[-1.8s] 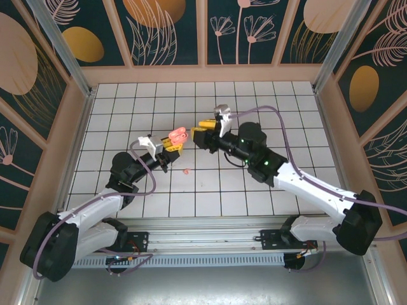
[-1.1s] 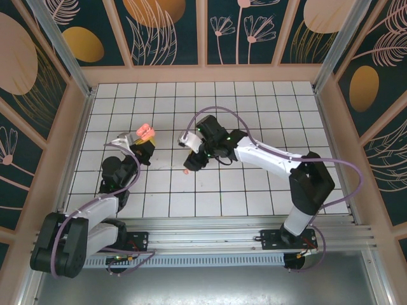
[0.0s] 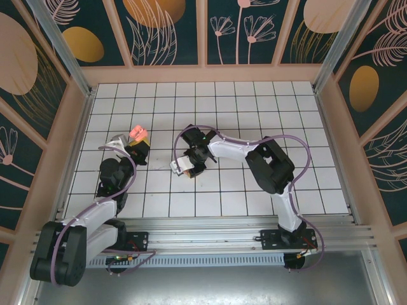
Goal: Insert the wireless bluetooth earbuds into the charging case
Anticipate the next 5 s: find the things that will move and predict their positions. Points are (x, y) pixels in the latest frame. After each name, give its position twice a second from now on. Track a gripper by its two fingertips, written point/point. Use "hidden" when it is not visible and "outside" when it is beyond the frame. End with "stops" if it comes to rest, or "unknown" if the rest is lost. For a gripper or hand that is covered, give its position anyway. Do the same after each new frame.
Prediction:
pink charging case: (138, 134) (139, 135) (146, 135) (170, 135) (176, 136) stops
pink earbud: (186, 171) (186, 171) (185, 166) (191, 146) (205, 145) (212, 149) (216, 159) (220, 168) (223, 173) stops
robot's left gripper: (142, 139)/(145, 138) (143, 139)/(145, 139) (149, 140)/(152, 141) (173, 138)/(175, 140) (177, 141)/(179, 143) (175, 142)/(177, 144) stops
robot's right gripper: (189, 174)/(185, 166) (188, 174)/(185, 169) (186, 168)/(185, 164) (193, 148)/(193, 143) (204, 145)/(205, 141) (215, 153)/(218, 153) (221, 171)/(225, 171) (218, 164)/(228, 165) (222, 170)/(231, 172) (221, 170)/(227, 172) (222, 171)/(227, 173)

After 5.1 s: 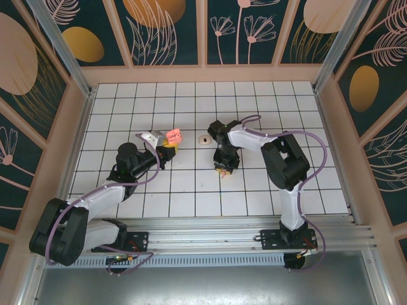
pink charging case: (174, 137) (176, 137) (187, 136) (193, 139) (193, 140) (193, 139) (193, 139) (193, 139) (192, 137) (192, 136) (181, 129)
pink earbud: (223, 174) (222, 168) hidden hidden hidden (188, 135) hidden hidden hidden (200, 179) (171, 181)
robot's left gripper: (174, 142)/(177, 144) (176, 143)/(178, 145) (187, 141)/(189, 144) (192, 144)/(193, 147) (193, 145)/(193, 148) (193, 144)/(194, 147) (193, 144)/(193, 147) (193, 145)/(193, 148) (192, 143)/(193, 146) (192, 142)/(193, 144) (187, 137)/(188, 139)
robot's right gripper: (222, 171)/(226, 173) (221, 165)/(225, 166) (209, 127)/(212, 127) (199, 124)/(201, 122) (191, 136)/(192, 133) (189, 140)/(189, 137) (185, 139)/(186, 136) (187, 142)/(187, 138) (187, 142)/(189, 134) (188, 135)/(192, 125) (200, 136)/(208, 131)

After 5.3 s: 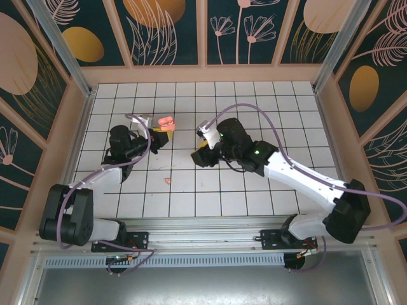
pink charging case: (167, 124) (142, 127) (137, 128) (133, 130) (132, 130) (132, 130) (133, 130) (138, 130) (153, 132) (163, 133) (167, 134)
pink earbud: (168, 181) (168, 181) (168, 181) (168, 181) (168, 181) (168, 181) (171, 179) (176, 175) hidden hidden hidden
robot's left gripper: (168, 130)/(170, 131) (144, 132)/(146, 132) (135, 136)/(137, 135) (135, 136)/(137, 136) (135, 136)/(137, 135) (135, 136)/(137, 136) (135, 136)/(138, 136) (140, 135)/(143, 135) (155, 138)/(157, 139) (166, 139)/(168, 141) (168, 138)/(171, 140)
robot's right gripper: (192, 155)/(200, 148) (174, 158)/(183, 157) (164, 175)/(173, 174) (164, 178)/(173, 177) (164, 179)/(173, 178) (166, 179)/(172, 178) (167, 179)/(172, 178) (177, 166)/(181, 166) (183, 139)/(187, 140) (179, 122)/(183, 121) (170, 124)/(173, 123)

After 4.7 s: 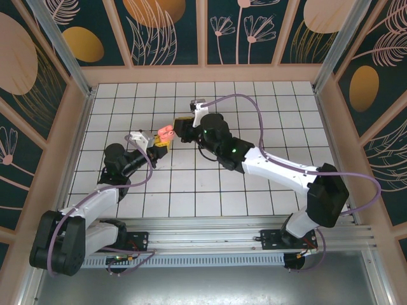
pink charging case: (166, 133) (166, 133) (164, 131) (164, 130) (164, 129) (165, 128) (167, 130) (170, 132) (172, 132) (176, 129) (181, 133)
robot's left gripper: (167, 139)/(169, 141) (168, 137)/(170, 139) (167, 134)/(169, 137) (166, 134)/(168, 136) (166, 133)/(168, 135) (167, 133)/(169, 135) (170, 133)/(172, 136) (173, 137)/(175, 140) (173, 137)/(175, 140) (174, 133)/(175, 136) (182, 138)/(184, 138)
robot's right gripper: (176, 120)/(179, 120) (168, 124)/(171, 122) (166, 125)/(169, 123) (164, 127)/(167, 126) (162, 129)/(166, 127) (160, 131)/(168, 127) (170, 122)/(181, 117) (171, 121)/(179, 115) (168, 125)/(173, 121) (183, 133)/(188, 130) (223, 124)/(231, 130)

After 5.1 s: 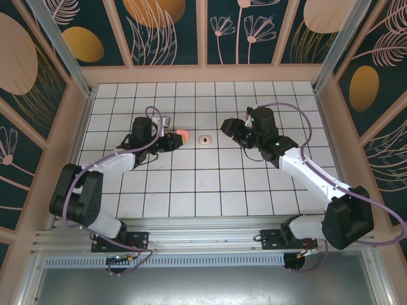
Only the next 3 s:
robot's left gripper: (182, 140)/(184, 140) (184, 140)/(186, 139) (181, 144)/(185, 143) (170, 143)/(178, 140) (125, 125)/(141, 118) (100, 140)/(121, 129) (97, 153)/(118, 143)
robot's right gripper: (222, 126)/(230, 132) (219, 131)/(227, 137) (219, 131)/(227, 137) (220, 131)/(230, 138) (252, 130)/(271, 138) (275, 146)/(298, 151) (273, 147)/(296, 149)

